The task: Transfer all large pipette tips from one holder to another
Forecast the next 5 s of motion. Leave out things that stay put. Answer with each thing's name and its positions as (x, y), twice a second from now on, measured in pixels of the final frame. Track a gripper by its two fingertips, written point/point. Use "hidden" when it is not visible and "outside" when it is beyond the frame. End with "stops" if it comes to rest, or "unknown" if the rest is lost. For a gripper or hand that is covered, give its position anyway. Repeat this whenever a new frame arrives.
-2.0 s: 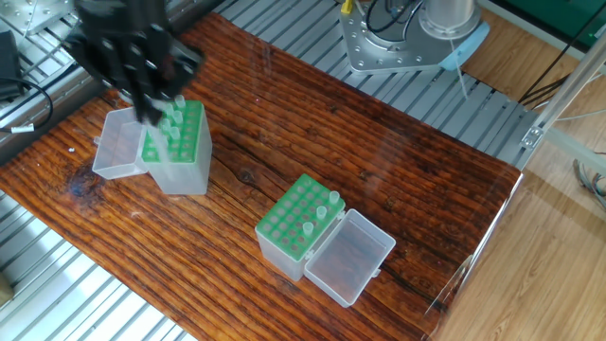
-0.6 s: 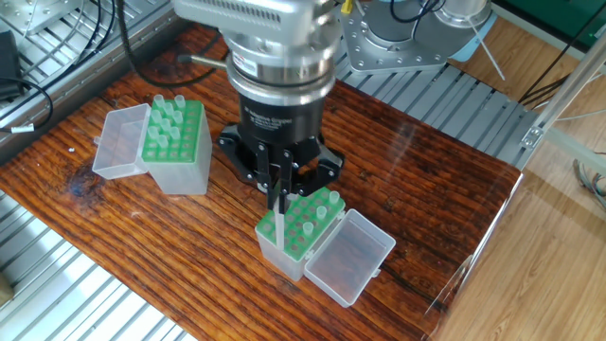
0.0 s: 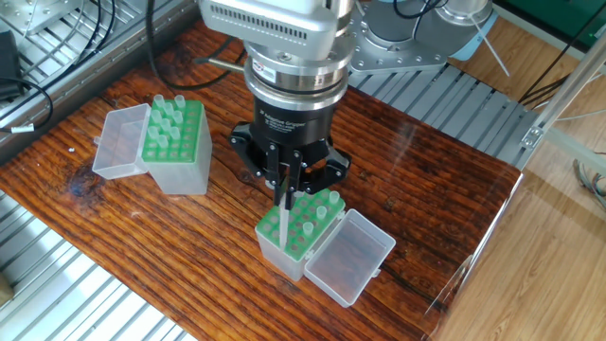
clear pipette tip: (284, 223) (289, 221) (294, 219) (297, 219) (296, 221) (295, 222) (294, 224) (294, 225) (295, 228) (296, 236) (294, 251)
gripper: (290, 196)/(289, 196) (296, 193)/(295, 193) (300, 192)/(300, 192) (303, 193)/(302, 192) (302, 194)/(301, 194) (301, 198)/(300, 197) (301, 200)/(297, 199) (309, 204)/(290, 198) (320, 208)/(283, 198) (324, 209)/(281, 199) (325, 207)/(281, 198)

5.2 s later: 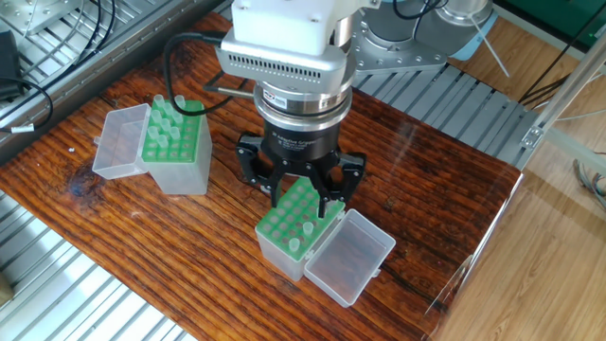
gripper: (326, 206)/(282, 197) (321, 203)/(285, 196) (260, 175)/(229, 170) (194, 141)/(166, 137) (172, 139)/(144, 137) (165, 146)/(137, 143) (177, 145)/(149, 142) (183, 144)/(159, 140) (171, 142)/(149, 139) (166, 152)/(144, 148) (169, 149)/(147, 146)

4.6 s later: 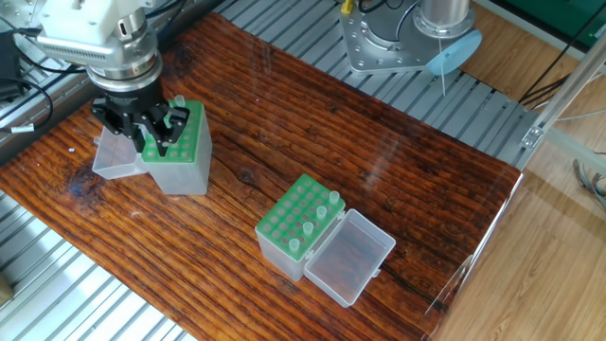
gripper: (166, 152)/(144, 149) (169, 149)/(147, 146) (171, 147)/(149, 144) (173, 149)/(152, 146) (174, 147)/(154, 144) (174, 147)/(154, 144) (173, 146)/(155, 143) (172, 146)/(157, 144) (167, 145)/(162, 144) (166, 143)/(165, 143) (166, 139)/(166, 138)

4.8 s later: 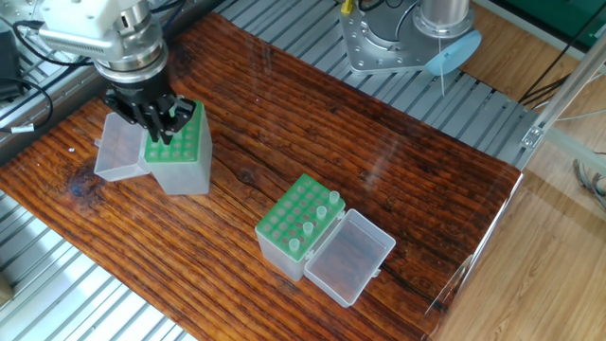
clear pipette tip: (171, 154) (168, 151) (165, 147) (159, 134) (155, 111) (156, 111) (177, 135) (200, 149) (213, 157) (228, 164) (249, 168)
gripper: (166, 140)/(166, 140) (165, 135)/(164, 135) (155, 127)/(154, 127) (151, 112)/(150, 112) (148, 89)/(147, 89) (142, 81)/(142, 81) (174, 106)/(173, 106) (190, 120)/(190, 120) (185, 128)/(185, 128) (231, 134)/(230, 134) (278, 145)/(277, 144)

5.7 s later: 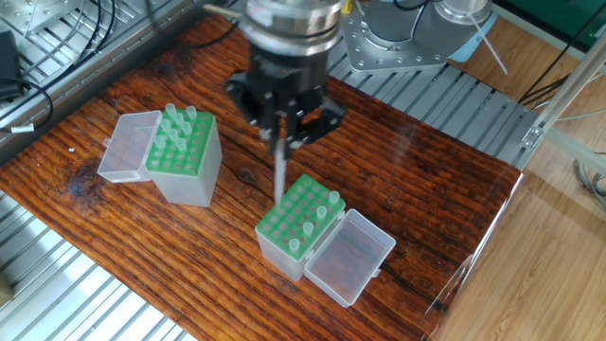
clear pipette tip: (279, 174) (310, 162) (321, 164) (327, 164) (329, 164) (329, 165) (324, 166) (323, 168) (323, 170) (318, 192) (315, 207)
gripper: (284, 148)/(284, 148) (320, 134)/(319, 134) (336, 139)/(335, 139) (337, 138)/(337, 138) (341, 138)/(341, 138) (339, 139)/(338, 139) (333, 141)/(333, 141) (332, 145)/(331, 145) (336, 149)/(325, 145) (353, 150)/(320, 141) (338, 143)/(309, 136)

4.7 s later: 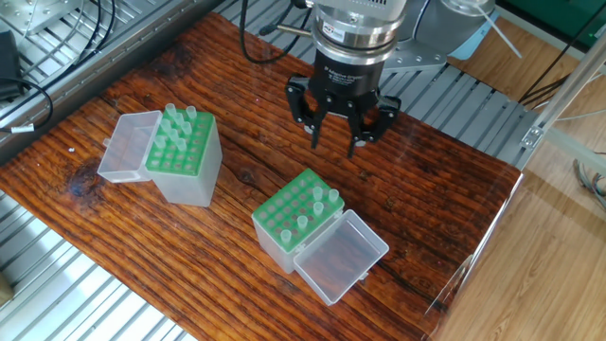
gripper: (353, 149)/(320, 140) (308, 140)/(279, 135) (238, 141)/(216, 140) (204, 144)/(185, 144) (210, 145)/(192, 146) (197, 146)/(179, 146) (192, 152)/(169, 153) (193, 144)/(170, 146) (198, 140)/(176, 143) (194, 141)/(173, 144) (191, 143)/(176, 145)

